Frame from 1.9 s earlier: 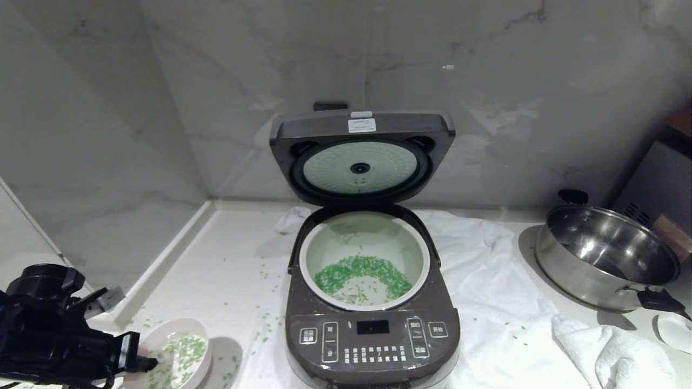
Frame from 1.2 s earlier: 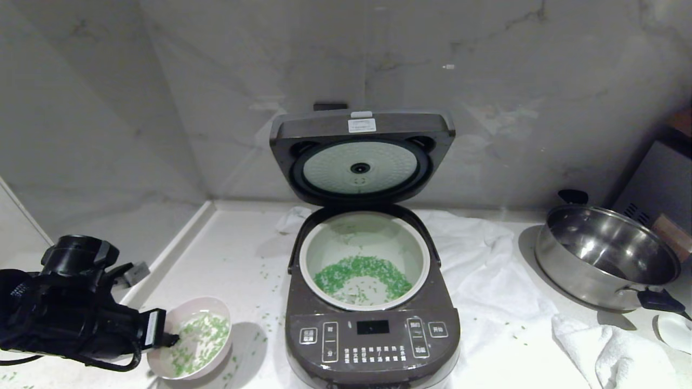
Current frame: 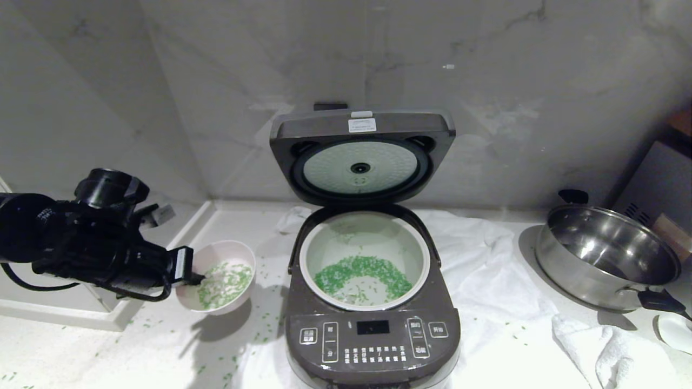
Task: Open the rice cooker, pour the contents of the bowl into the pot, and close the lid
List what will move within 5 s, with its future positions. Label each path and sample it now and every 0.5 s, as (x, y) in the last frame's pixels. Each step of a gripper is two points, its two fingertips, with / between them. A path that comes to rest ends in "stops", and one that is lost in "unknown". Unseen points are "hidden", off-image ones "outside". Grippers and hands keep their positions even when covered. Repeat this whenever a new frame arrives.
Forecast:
pink bowl: (216, 278) (231, 267) (244, 257) (242, 253) (240, 250) (238, 247) (236, 243) (238, 242) (249, 237) (264, 230) (288, 226)
rice cooker lid: (361, 158) (361, 158) (361, 158) (361, 158) (361, 158) (361, 158) (361, 157) (360, 153) (359, 145) (358, 138) (358, 136)
robot's left gripper: (200, 285)/(202, 284) (220, 257)/(222, 257) (226, 261)/(228, 261) (226, 256)/(229, 256) (221, 254)/(223, 254) (218, 254)/(220, 254) (214, 252)/(217, 251) (216, 247)/(219, 246) (223, 243)/(226, 242) (244, 232)/(247, 232) (271, 229)/(273, 228)
robot's right gripper: outside outside outside outside (571, 144)/(571, 145) (478, 179)/(478, 180) (446, 162)/(447, 162) (435, 151)/(435, 152) (431, 144)/(432, 145) (431, 133)/(432, 133) (427, 129)/(428, 130)

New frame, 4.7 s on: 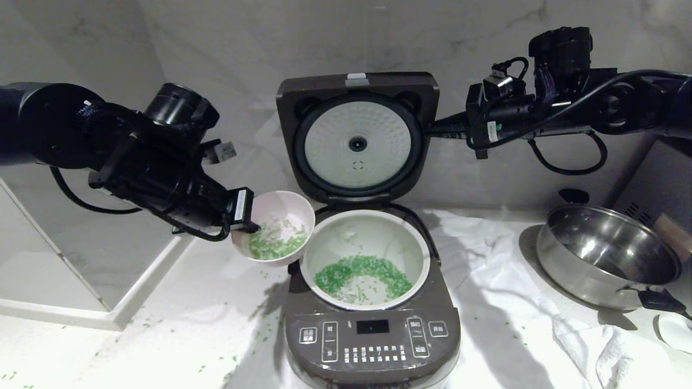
pink bowl: (272, 228) (302, 225) (327, 224) (339, 231) (342, 222) (346, 212) (350, 203) (354, 196) (363, 206) (365, 200) (368, 193)
robot's left gripper: (251, 232)/(254, 232) (284, 230)/(286, 229) (305, 228)/(307, 227) (315, 232)/(318, 232) (319, 219)/(322, 219) (323, 203)/(325, 203) (323, 205)/(326, 205) (330, 189)/(332, 188) (338, 196)/(340, 196) (339, 192)/(341, 192) (342, 183)/(344, 183)
robot's right gripper: (429, 128)/(429, 128) (427, 134)/(428, 134) (431, 134)/(431, 134) (435, 130)/(435, 131) (439, 128)/(439, 129) (440, 125)/(441, 126) (445, 121)/(445, 122) (452, 113)/(452, 114) stops

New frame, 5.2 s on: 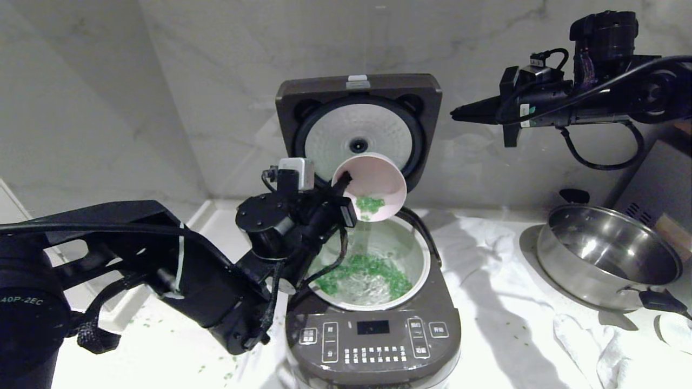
pink bowl: (369, 187) (375, 185) (369, 188) (373, 170) (351, 172) (337, 215) (286, 229) (234, 244) (188, 259) (179, 278) (171, 297)
robot's left gripper: (343, 176)/(345, 176) (350, 176)/(353, 176) (341, 176)/(343, 176) (341, 155)/(343, 155) (325, 163)/(328, 163) (310, 201)/(313, 202) (262, 204)/(264, 204) (188, 221)/(190, 221) (168, 259)/(171, 258) (151, 293)/(154, 292) (154, 297)/(157, 297)
robot's right gripper: (456, 112)/(456, 113) (457, 110)/(457, 111) (458, 104)/(458, 105) (460, 103)/(460, 104) (467, 107)/(467, 108) (492, 122)/(492, 124) (550, 116)/(550, 117) (653, 206)/(653, 206) outside outside outside

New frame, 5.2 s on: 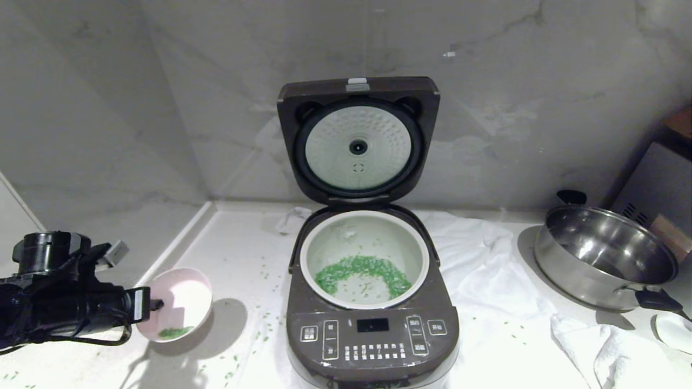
pink bowl: (173, 306) (166, 345) (150, 353) (132, 354) (116, 354) (107, 356) stops
robot's left gripper: (156, 304)/(159, 304) (145, 342)/(147, 342) outside (95, 379)/(98, 378) (93, 365)/(96, 364) (78, 371)/(82, 369) (47, 370)/(89, 351) (35, 338)/(93, 316) (81, 289)/(130, 284) (135, 281)/(164, 322) (27, 284)/(68, 347)

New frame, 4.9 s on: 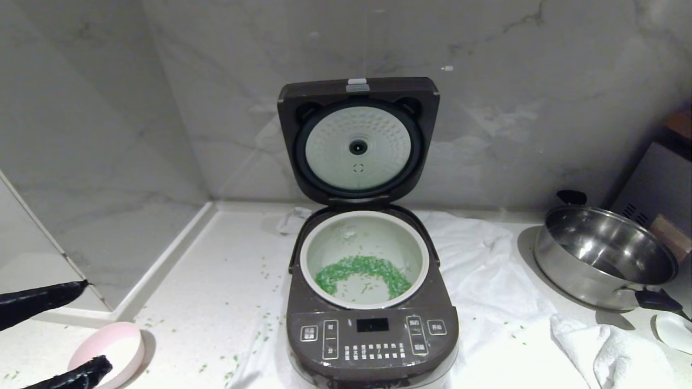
pink bowl: (105, 358) (105, 358) (105, 358) (105, 358) (105, 358) (115, 344) (132, 318) (137, 310) (235, 278) (340, 258) (355, 261)
rice cooker lid: (358, 139) (358, 139) (358, 139) (358, 139) (358, 139) (356, 135) (354, 126) (354, 123) (470, 127) (624, 144) (652, 152)
robot's left gripper: (78, 283)/(101, 355) outside outside outside outside outside stops

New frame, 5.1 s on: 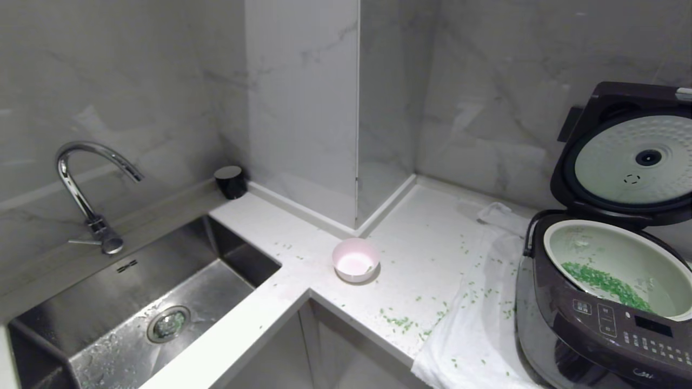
pink bowl: (356, 261) (358, 279) stops
rice cooker lid: (654, 152) (685, 168) stops
robot's left gripper: outside outside outside outside outside (44, 299)/(46, 298) (64, 293)/(66, 291) (55, 278)/(89, 256) (41, 285)/(85, 254) (44, 270)/(88, 238) (35, 274)/(80, 241)

